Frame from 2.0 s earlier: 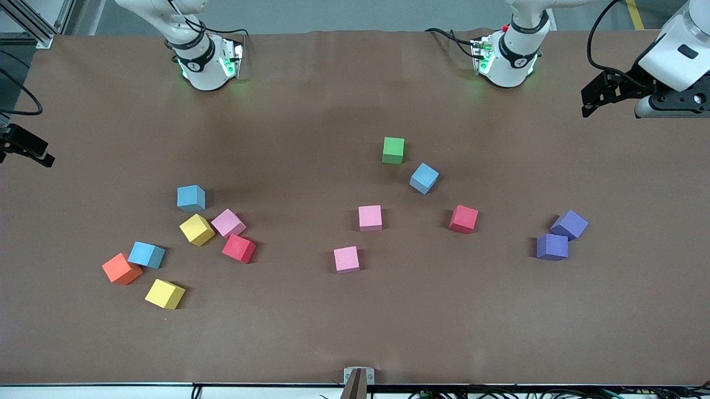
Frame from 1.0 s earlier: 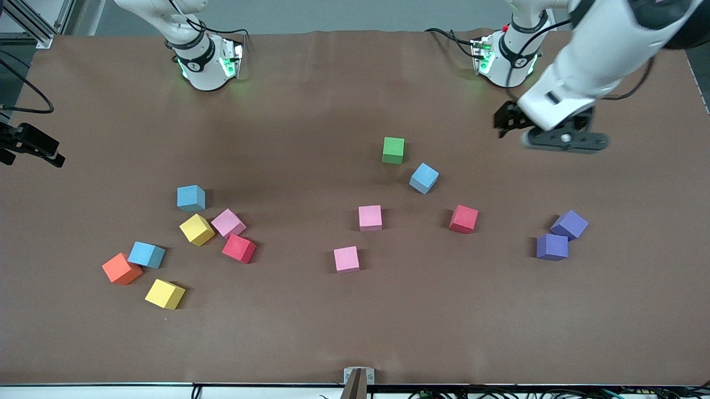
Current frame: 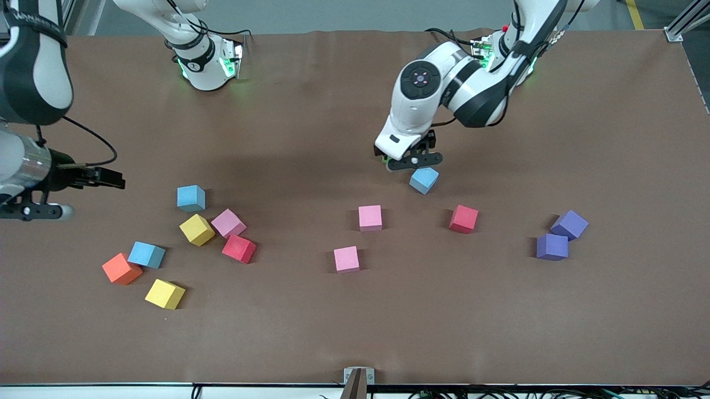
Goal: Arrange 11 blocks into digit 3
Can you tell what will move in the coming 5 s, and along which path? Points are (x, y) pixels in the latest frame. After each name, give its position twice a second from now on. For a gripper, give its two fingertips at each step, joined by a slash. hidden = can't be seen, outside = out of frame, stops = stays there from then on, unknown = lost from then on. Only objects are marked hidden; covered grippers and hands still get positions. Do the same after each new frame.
green block: (393, 150) (393, 150) (393, 150) (393, 150) (373, 146) (360, 142) stops
light blue block: (191, 198) (191, 198) (191, 198) (191, 198) (191, 198) (191, 198) (190, 198) (189, 195) (203, 185) stops
robot's left gripper: (386, 157)/(417, 152) (377, 151)/(405, 152) (380, 150)/(405, 152) (384, 152)/(402, 153) (359, 146)/(376, 147) (353, 142)/(369, 143) (354, 140)/(370, 141) (351, 140)/(367, 141) (348, 141)/(364, 141) (343, 144)/(370, 144) (362, 152)/(392, 147)
robot's right gripper: (85, 185)/(124, 185) (121, 197)/(155, 197) (153, 192)/(182, 189) (165, 193)/(193, 190) (174, 196)/(201, 192) (180, 197)/(203, 194) (185, 193)/(201, 193) (181, 188)/(196, 192) (200, 178)/(215, 185) (203, 182)/(218, 191) (202, 183)/(216, 192)

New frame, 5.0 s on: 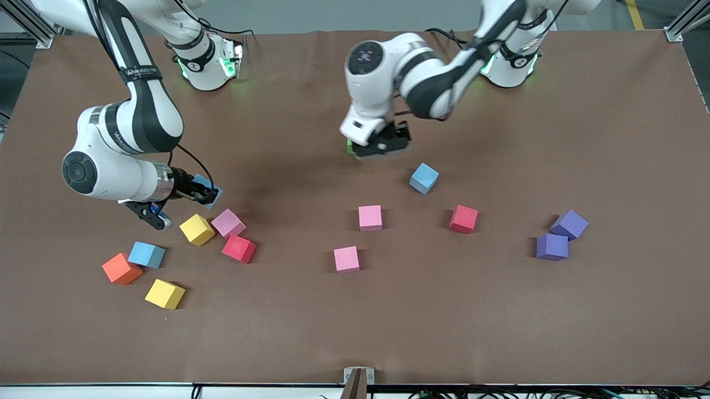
light blue block: (205, 191) (217, 187) (243, 175) (266, 168) (289, 162) (300, 159) (309, 155) (315, 151) (321, 147) (324, 145) (327, 143)
light blue block: (424, 178) hidden (424, 178) (423, 178) (420, 177) (403, 166) (391, 155) (385, 148) (378, 142) stops
robot's left gripper: (366, 154)/(397, 148) (430, 195)/(457, 180) (432, 193)/(452, 173) (425, 191)/(443, 172) (424, 187)/(434, 173) (406, 175)/(409, 160) (394, 161)/(393, 146) (390, 154)/(390, 140) (383, 149)/(383, 135) stops
robot's right gripper: (202, 183)/(216, 193) (215, 180)/(226, 194) (237, 171)/(248, 186) (282, 154)/(290, 169) (299, 154)/(302, 169) (303, 153)/(303, 168) (320, 147)/(319, 163) (322, 142)/(322, 157) (328, 140)/(327, 154) (331, 138)/(330, 153) (335, 136)/(334, 150)

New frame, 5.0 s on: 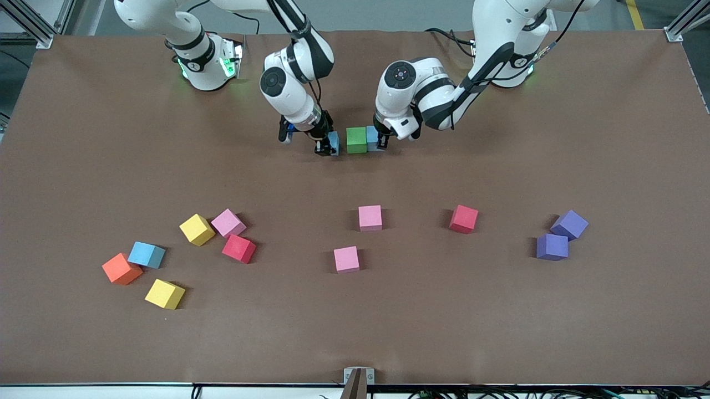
robot's left gripper: (380, 146)/(382, 132) (380, 146)/(382, 132) (380, 146)/(382, 133) (381, 148)/(383, 134) (381, 148)/(383, 134) (381, 150)/(384, 131) (382, 152)/(385, 127) (379, 149)/(383, 124) (378, 150)/(381, 124) (376, 168)/(381, 140) (388, 217)/(390, 186)
robot's right gripper: (335, 137)/(334, 151) (337, 136)/(336, 150) (338, 136)/(337, 150) (339, 137)/(338, 151) (340, 137)/(339, 151) (340, 137)/(340, 151) (342, 138)/(341, 152) (341, 134)/(340, 154) (341, 132)/(340, 156) (341, 130)/(339, 155) (339, 121)/(339, 147)

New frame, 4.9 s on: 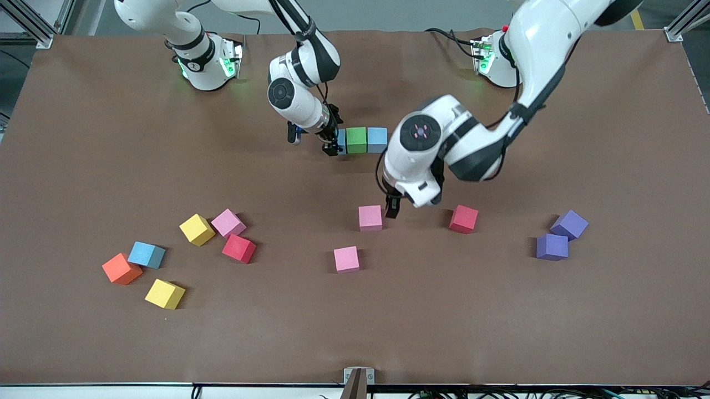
pink block: (371, 217) (371, 217) (371, 217) (371, 217) (371, 217) (370, 217) (363, 213) (348, 198) (335, 178) (333, 168) (332, 165)
robot's left gripper: (388, 210)/(391, 179) (378, 223)/(377, 193) (378, 222)/(376, 193) (376, 225)/(374, 197) (375, 228)/(373, 200) (372, 227)/(372, 199) (366, 221)/(369, 205) (336, 199)/(349, 189) (329, 176)/(346, 175) (325, 166)/(341, 167) (326, 165)/(342, 167)
robot's right gripper: (341, 123)/(340, 149) (334, 123)/(334, 149) (327, 136)/(327, 163) (292, 145)/(297, 173) (245, 178)/(257, 206) (212, 211)/(236, 229) (206, 215)/(231, 230) (208, 213)/(233, 228) (209, 210)/(232, 226) (210, 213)/(232, 230) (212, 214)/(234, 232)

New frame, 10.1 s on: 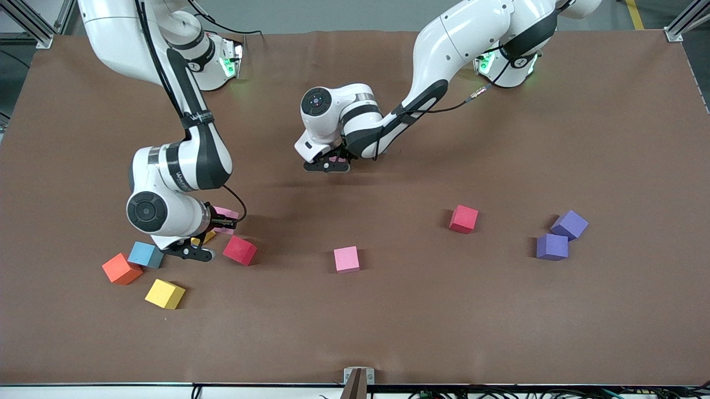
pink block: (223, 221) (225, 221) (244, 224) (292, 220) (325, 212) (333, 204) (336, 197) (334, 193) (334, 189) stops
robot's left gripper: (321, 160)/(348, 160) (320, 157)/(349, 156) (354, 188)/(387, 180) (408, 225)/(440, 214) (414, 232)/(447, 223) (404, 243)/(436, 237) (412, 248)/(445, 245) (373, 254)/(402, 251) (343, 260)/(371, 256) (338, 261)/(365, 257) (333, 261)/(360, 256)
robot's right gripper: (212, 219)/(230, 222) (215, 220)/(233, 223) (233, 223)/(252, 224) (292, 215)/(310, 211) (317, 208)/(334, 204) (324, 193)/(340, 190) (328, 192)/(344, 190) (326, 190)/(342, 188) stops

